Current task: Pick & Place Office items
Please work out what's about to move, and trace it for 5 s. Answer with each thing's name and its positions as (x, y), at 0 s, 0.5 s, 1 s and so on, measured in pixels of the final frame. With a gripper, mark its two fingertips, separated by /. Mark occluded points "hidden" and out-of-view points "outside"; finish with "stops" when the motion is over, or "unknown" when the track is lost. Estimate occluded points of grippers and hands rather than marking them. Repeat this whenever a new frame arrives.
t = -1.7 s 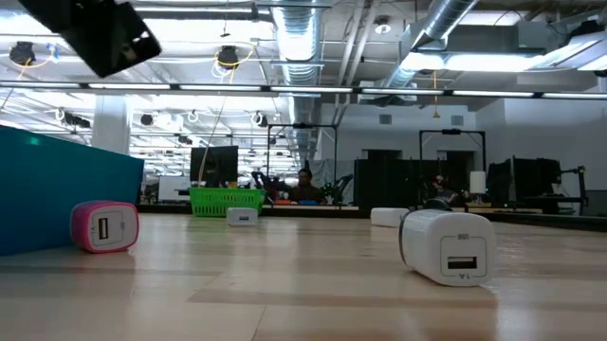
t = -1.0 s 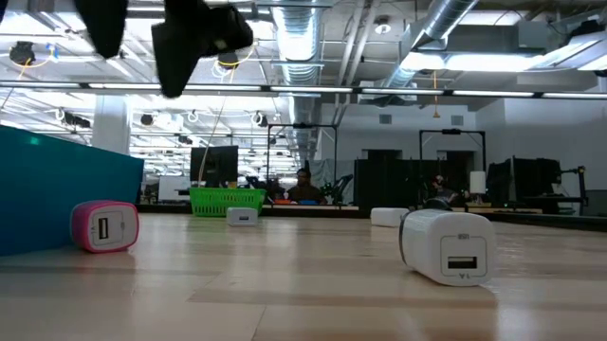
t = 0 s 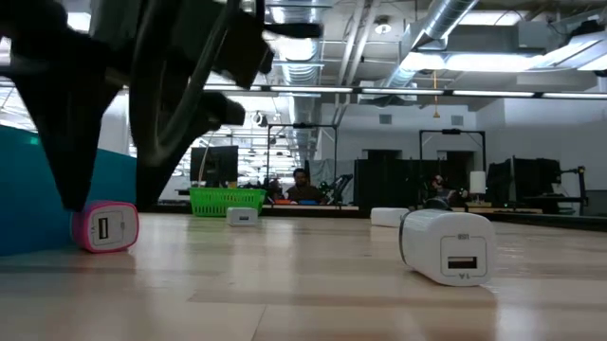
pink and white USB charger: (104, 226) (151, 172) (198, 117) hidden hidden hidden hidden hidden hidden hidden hidden
robot's left gripper: (141, 207)/(76, 208) (131, 233)/(100, 236) (203, 131)/(192, 122) (43, 102)/(18, 89) outside (33, 183)/(4, 179) (57, 181)/(20, 176) (63, 117)/(45, 105) outside (340, 64)/(339, 4) (419, 122)/(448, 77)

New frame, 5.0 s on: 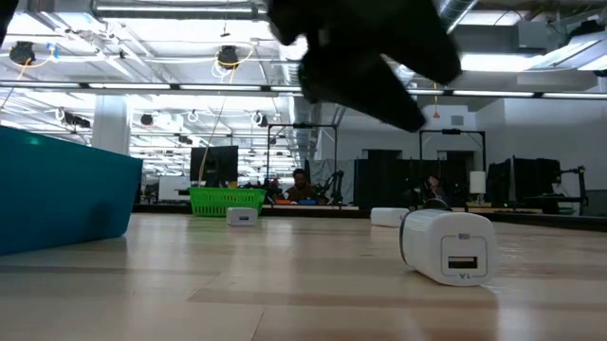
white and black USB charger: (448, 247) (448, 247) (451, 235) (455, 221) (507, 231) (559, 241) (590, 247) stops
robot's left gripper: (419, 122)/(448, 77) (444, 189)/(491, 171) (435, 194)/(485, 191) (437, 247)/(485, 260) (467, 250)/(470, 250) (528, 137)/(589, 103) (523, 143)/(585, 112) (548, 162)/outside (401, 103)/(415, 85) (293, 78)/(295, 57) (270, 82)/(271, 64)

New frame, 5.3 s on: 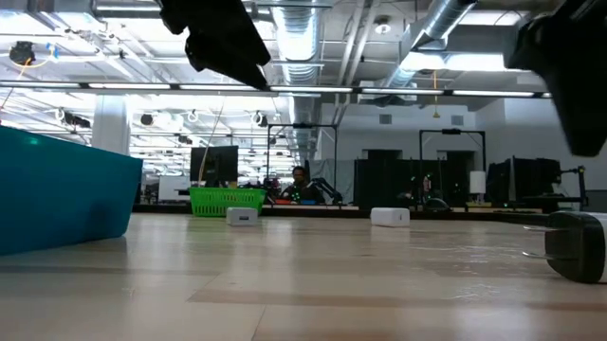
white and black USB charger: (590, 247) (590, 247) (588, 246) (570, 246) (547, 246) (528, 246) (529, 247) (530, 247) hidden hidden hidden
robot's left gripper: (265, 82)/(267, 61) (258, 47)/(261, 15) (259, 40)/(264, 8) (257, 41)/(262, 8) (248, 38)/(251, 2) (250, 37)/(254, 1) (250, 37)/(254, 1) (250, 38)/(254, 2) (226, 42)/(222, 6) outside outside
robot's right gripper: outside/(580, 174) outside/(569, 232) outside/(549, 257) (596, 272)/(593, 271) outside/(598, 166) (600, 202)/(498, 190) (585, 252)/(466, 223) (558, 303)/(471, 269) (529, 220)/(487, 220) outside outside

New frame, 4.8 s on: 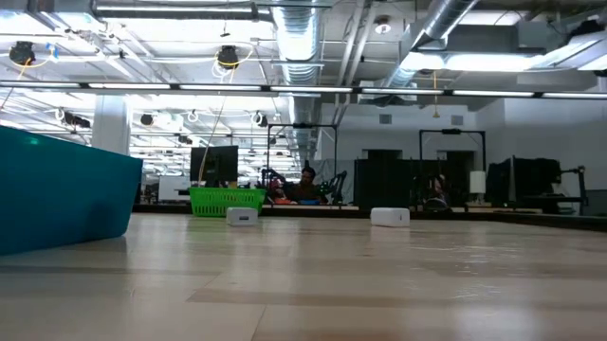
white and black USB charger: hidden hidden hidden hidden hidden hidden hidden hidden (1, 64) hidden (32, 138)
robot's left gripper: outside outside outside outside outside outside outside outside (1, 79)/outside (44, 158)/(20, 145) (45, 142)/(19, 124)

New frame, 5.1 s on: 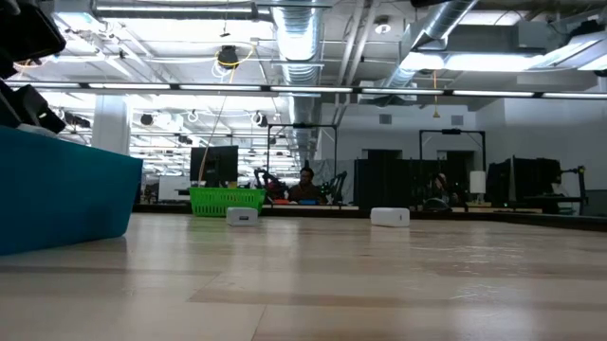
small white USB charger: (242, 217) (242, 217) (242, 217) (242, 217) (242, 217) (242, 217) (242, 217) (242, 217) (241, 217) (237, 216) (178, 178)
robot's left gripper: (40, 145)/(13, 126) (38, 167)/(7, 147) (51, 159)/(18, 134) (59, 150)/(17, 114) (173, 44)/outside (200, 122)/(187, 99) (222, 167)/(245, 153) (214, 202)/(250, 190) (217, 226)/(261, 214) (220, 231)/(244, 226) (232, 200)/(252, 194)

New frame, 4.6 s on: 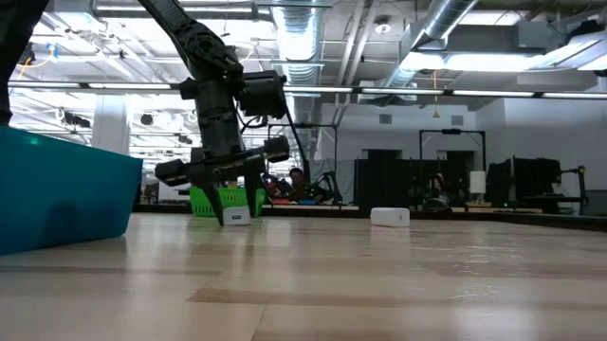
small white USB charger: (236, 216) (164, 168) (91, 121) (19, 73) (2, 130) hidden hidden hidden hidden hidden hidden
robot's left gripper: (224, 230)/(246, 225) (231, 185)/(250, 178) (153, 119)/(171, 108) outside outside outside (121, 4)/outside outside outside stops
robot's right gripper: outside outside outside outside outside outside (382, 65)/(407, 83) (385, 149)/(408, 152) (374, 197)/(398, 197) (375, 210)/(400, 210) (377, 218)/(400, 218)

